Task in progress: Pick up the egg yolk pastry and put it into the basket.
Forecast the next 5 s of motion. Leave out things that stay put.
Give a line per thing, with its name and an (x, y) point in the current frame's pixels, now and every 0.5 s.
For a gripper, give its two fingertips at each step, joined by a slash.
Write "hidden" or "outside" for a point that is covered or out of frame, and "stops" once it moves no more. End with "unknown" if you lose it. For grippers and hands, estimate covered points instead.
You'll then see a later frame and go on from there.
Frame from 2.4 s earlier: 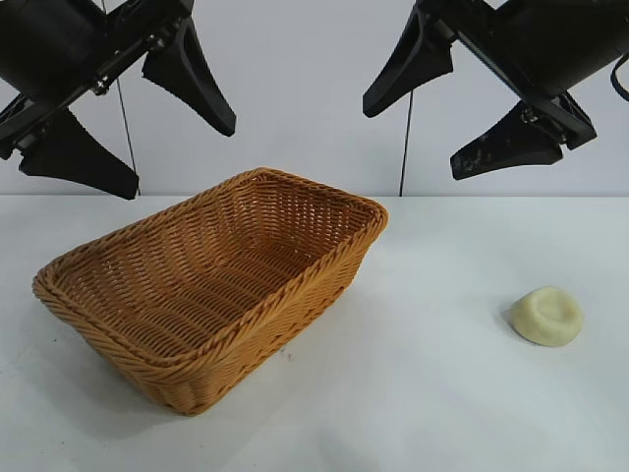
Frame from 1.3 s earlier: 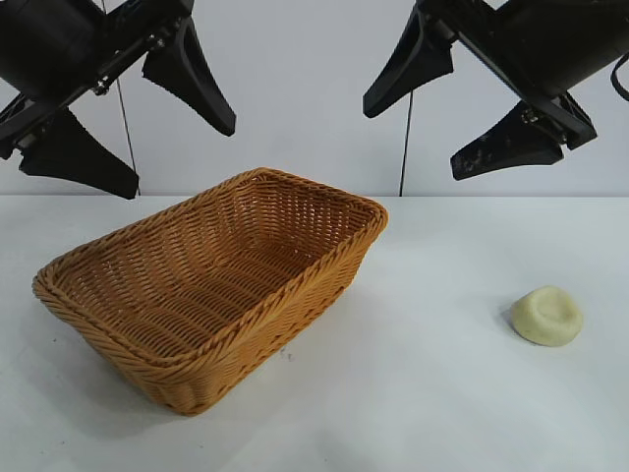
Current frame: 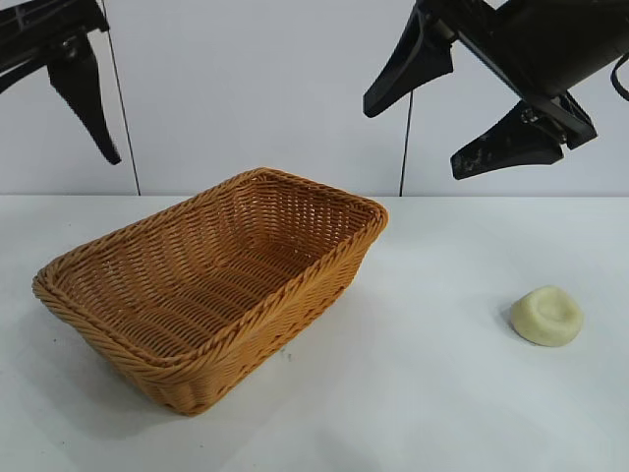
brown wicker basket: (210, 285) (210, 285) (210, 285) (210, 285) (210, 285) (207, 289) (247, 285) (284, 252) (285, 270) (284, 291) (285, 307)
left gripper: (0, 216)/(116, 160) (0, 223)/(115, 167) (3, 284)/(109, 217) (21, 372)/(131, 290) (27, 410)/(133, 328) (72, 382)/(104, 339) (100, 346)/(124, 323) (118, 281)/(143, 276) (125, 279)/(149, 277) (132, 280)/(154, 281) (135, 295)/(158, 297)

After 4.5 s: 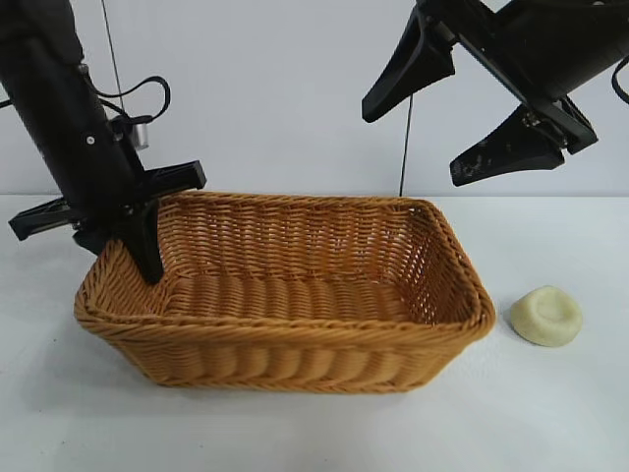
brown wicker basket: (284, 292) (285, 307) stops
left gripper: (133, 280)/(154, 281) (135, 295)/(158, 297) (98, 300)/(200, 284) (79, 222)/(174, 212) (34, 171)/(117, 164) outside outside outside outside outside outside
right gripper: (367, 115)/(454, 175) (367, 115)/(454, 175) (367, 116)/(454, 176) (366, 118)/(454, 178) (366, 119)/(454, 179) (366, 120)/(454, 180) (366, 120)/(454, 180) (366, 121)/(454, 180) (366, 121)/(455, 181) (390, 129)/(483, 174) (495, 198)/(597, 201)

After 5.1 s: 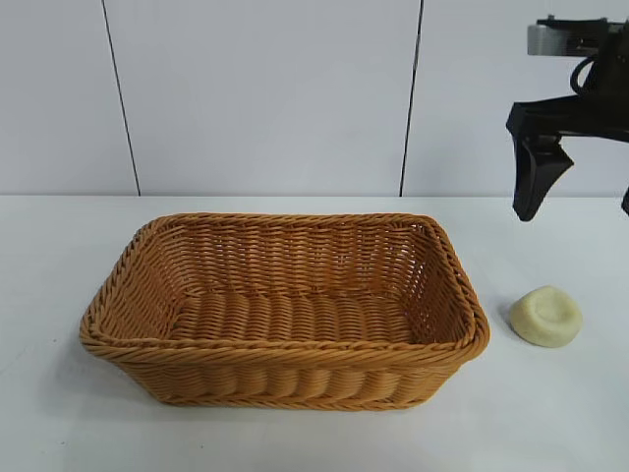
pale yellow egg yolk pastry: (545, 316) (545, 316) (545, 316) (545, 316) (544, 317) (543, 231) (523, 176) (445, 219) (368, 263) (305, 301) (302, 315)
right gripper: (524, 217)/(627, 210) (523, 249)/(623, 248) (512, 239)/(611, 242) (519, 280)/(594, 279) (527, 321)/(576, 316) (530, 235)/(573, 222) (513, 181)/(552, 161) (434, 225)/(472, 207) (356, 269)/(393, 253) (287, 286)/(333, 272) (258, 200)/(351, 184)

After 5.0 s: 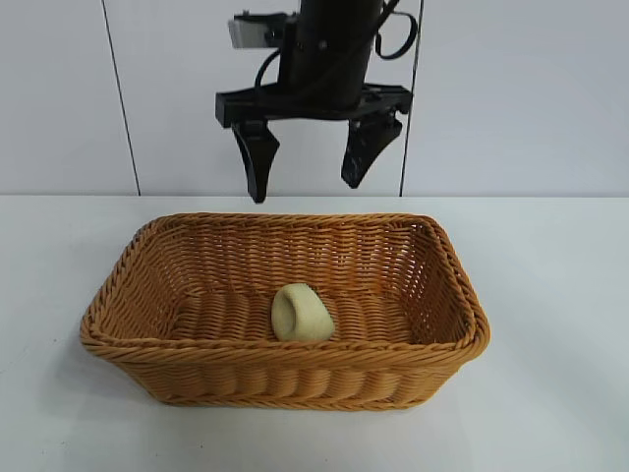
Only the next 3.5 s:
right gripper: (258, 200)/(351, 184) (342, 152)/(431, 143) (474, 143)/(559, 139) (542, 162)/(626, 159) (587, 190)/(627, 187) outside outside outside

